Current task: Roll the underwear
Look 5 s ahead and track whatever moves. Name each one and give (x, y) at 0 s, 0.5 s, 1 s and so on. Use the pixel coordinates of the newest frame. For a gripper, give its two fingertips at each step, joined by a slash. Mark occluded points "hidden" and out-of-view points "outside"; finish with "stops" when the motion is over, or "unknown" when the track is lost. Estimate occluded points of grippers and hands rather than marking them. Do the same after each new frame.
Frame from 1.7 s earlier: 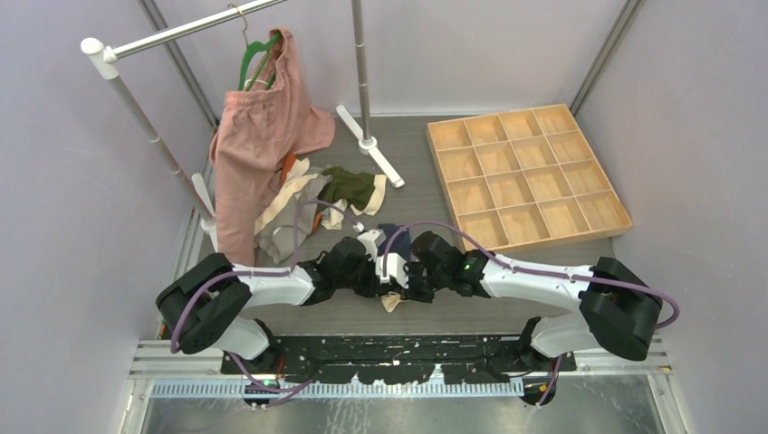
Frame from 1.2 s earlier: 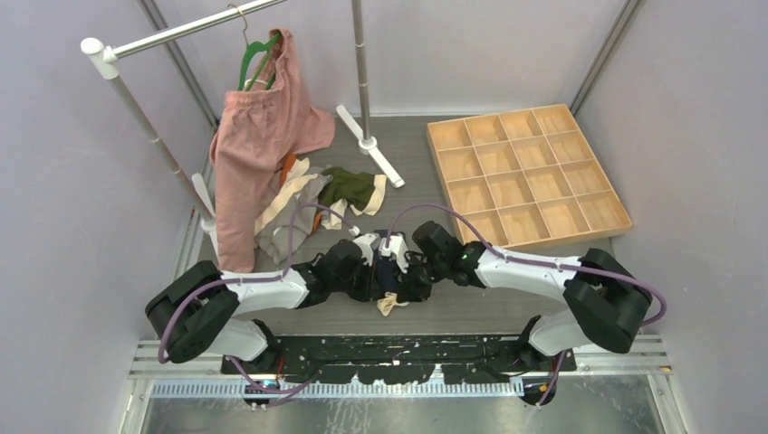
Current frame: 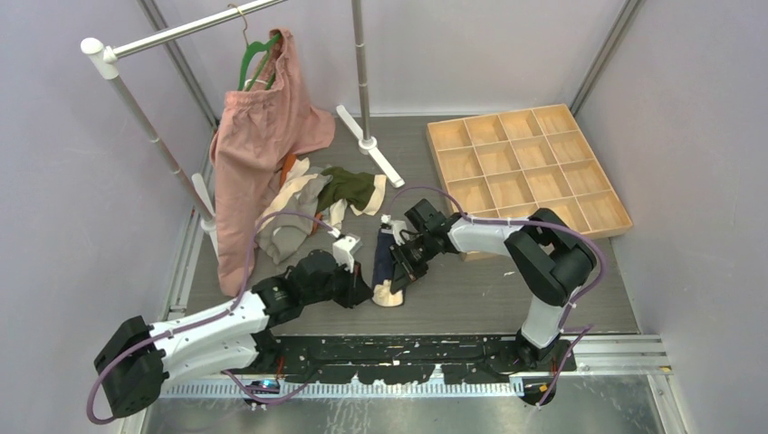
robot's left gripper: (372, 293)/(373, 293) (386, 302)/(386, 303) (382, 290)/(383, 290) (382, 285)/(382, 285) (384, 284)/(385, 284) stops
robot's right gripper: (392, 291)/(393, 291) (393, 291)/(394, 290) (393, 291)/(395, 290) (393, 289)/(397, 287) (398, 285)/(404, 282) (405, 282)/(414, 279) (409, 259)/(427, 248) (417, 245)/(447, 229) (398, 310)/(409, 277) (394, 310)/(398, 280) (391, 296)/(393, 279)

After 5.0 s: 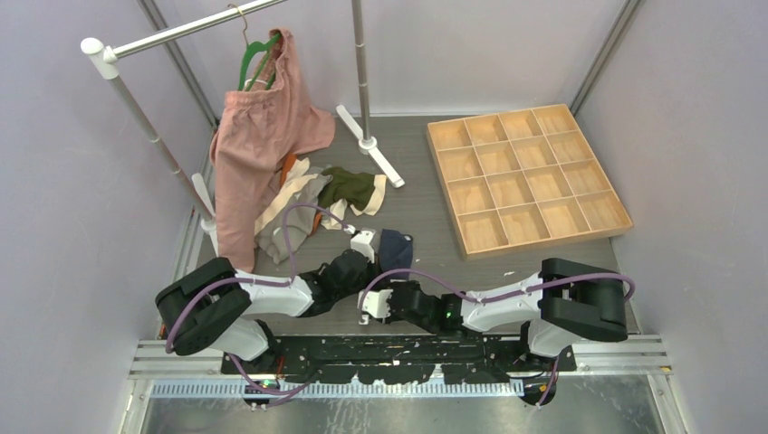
navy underwear with cream waistband: (394, 264) (391, 267) (391, 277) (390, 279) (389, 279) (390, 276) (390, 270) (390, 267) stops
robot's left gripper: (388, 280)/(389, 281) (380, 283)/(381, 283) (361, 273)/(362, 273) (364, 283)/(365, 283) (375, 283)/(375, 283) (383, 278)/(384, 279) (387, 280)/(387, 280) (383, 283)/(383, 283) (381, 276)/(382, 276) (383, 270)/(383, 270) (387, 266)/(387, 266)
robot's right gripper: (392, 295)/(394, 281) (388, 299)/(389, 296) (384, 307)/(386, 304) (381, 301)/(383, 300) (383, 295)/(385, 295) (388, 292)/(391, 292) (389, 286)/(392, 286) (388, 283)/(391, 283) (388, 283)/(391, 283) (388, 280)/(395, 280) (395, 276)/(405, 275)

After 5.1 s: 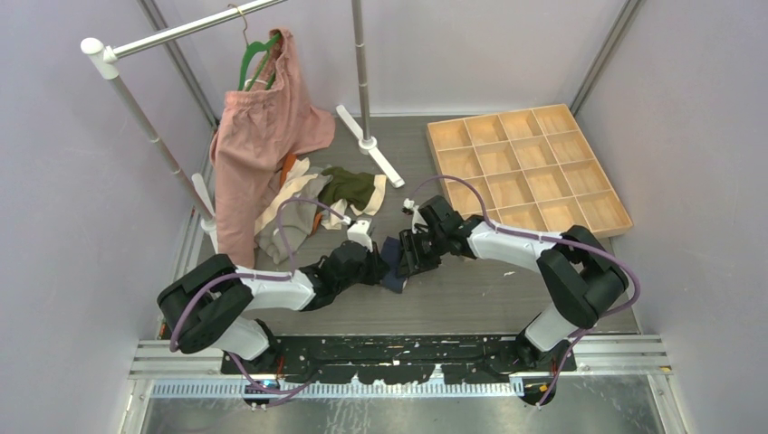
navy underwear with cream waistband: (394, 265) (394, 264) (394, 264) (394, 264) (394, 264) (392, 264) (388, 265) (381, 276) stops
robot's left gripper: (386, 266)/(387, 266) (385, 265)/(386, 265) (385, 265)/(385, 265) (385, 265)/(385, 265) (385, 265)/(385, 265) (385, 265)/(385, 265) (360, 263)/(360, 263) (350, 267)/(351, 267) (364, 274)/(365, 274) (367, 278)/(367, 278) (373, 273)/(374, 273)
robot's right gripper: (398, 276)/(407, 274) (402, 274)/(411, 271) (409, 240)/(421, 233) (392, 287)/(399, 269) (389, 294)/(392, 274) (395, 286)/(397, 275) (393, 284)/(393, 282) (386, 288)/(387, 286) (378, 295)/(379, 294) (383, 286)/(384, 286) (388, 281)/(389, 282)

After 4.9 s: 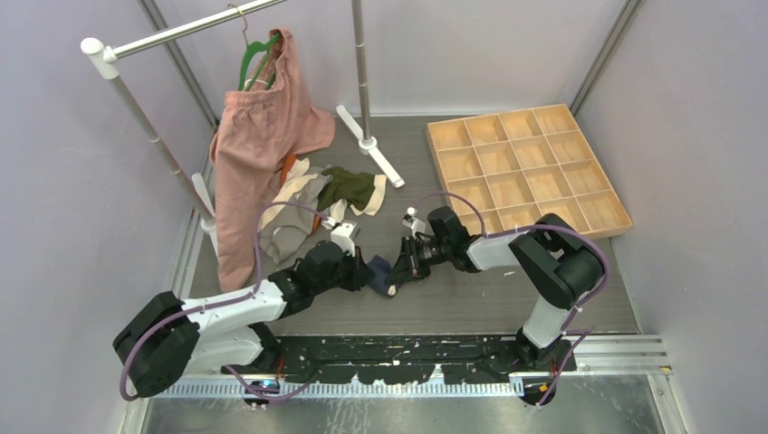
navy underwear with cream waistband: (382, 277) (383, 276) (385, 275) (385, 275) (385, 275) (385, 275) (384, 277) (382, 278) (381, 280) (385, 275) (406, 232)
robot's left gripper: (373, 273)/(373, 273) (379, 269)/(379, 269) (384, 267)/(384, 267) (384, 267)/(384, 267) (384, 267)/(384, 267) (384, 267)/(384, 267) (383, 268)/(384, 268) (383, 268)/(383, 268) (379, 270)/(379, 270) (355, 250)/(356, 250) (344, 279)/(345, 279)
robot's right gripper: (388, 281)/(389, 282) (390, 280)/(392, 281) (397, 274)/(406, 275) (404, 245)/(431, 239) (389, 270)/(409, 266) (385, 269)/(398, 267) (383, 274)/(391, 272) (378, 276)/(389, 274) (382, 280)/(383, 279) (390, 274)/(391, 273) (409, 236)/(411, 236)

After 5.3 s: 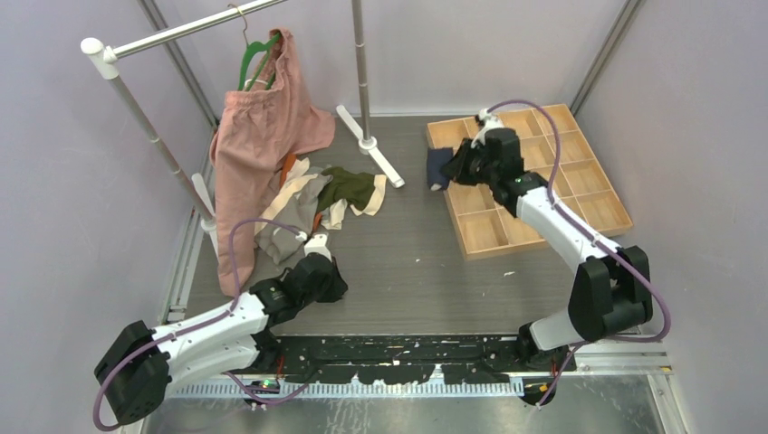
navy underwear with cream waistband: (440, 168) (449, 146) (455, 128) (446, 133) stops
robot's left gripper: (344, 285)/(346, 285) (342, 286)/(356, 285) (341, 285)/(356, 284) (340, 285)/(355, 284) (339, 284)/(354, 284) (338, 283)/(353, 283) (336, 282)/(352, 281) (335, 281)/(351, 280) (322, 245)/(347, 242) (303, 228)/(333, 222) (330, 216)/(359, 213)
robot's right gripper: (443, 170)/(446, 171) (458, 131)/(460, 131) (456, 129)/(458, 130) (449, 135)/(451, 135) (446, 136)/(448, 136) (447, 136)/(454, 138) (447, 135)/(462, 138) (458, 108)/(478, 112) (473, 101)/(491, 114) (432, 189)/(452, 197) (438, 215)/(459, 221)

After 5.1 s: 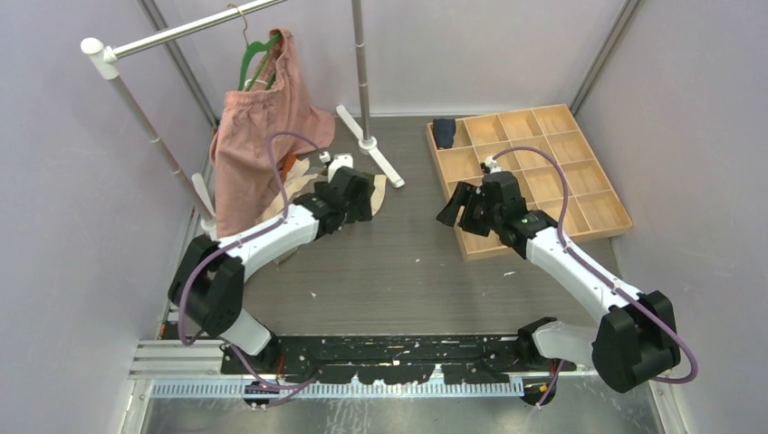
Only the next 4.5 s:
olive green underwear with cream waistband: (352, 193) (352, 192) (354, 192) (354, 194) (356, 216) (358, 239) (356, 253) (354, 267) stops
gray underwear with cream waistband: (292, 217) (292, 217) (293, 216) (296, 215) (307, 206) (319, 198) stops
robot's left gripper: (335, 212)/(364, 210) (347, 212)/(373, 210) (350, 201)/(366, 199) (353, 188)/(354, 187) (348, 183)/(348, 183) (347, 225)/(348, 225) (344, 255)/(345, 255) (348, 259)/(349, 259) stops
robot's right gripper: (438, 217)/(459, 223) (439, 223)/(460, 229) (437, 223)/(458, 228) (438, 223)/(458, 229) (432, 222)/(451, 225) (414, 243)/(431, 231) (401, 276)/(413, 248) (376, 290)/(382, 261) (375, 272)/(377, 262) (391, 258)/(391, 258)

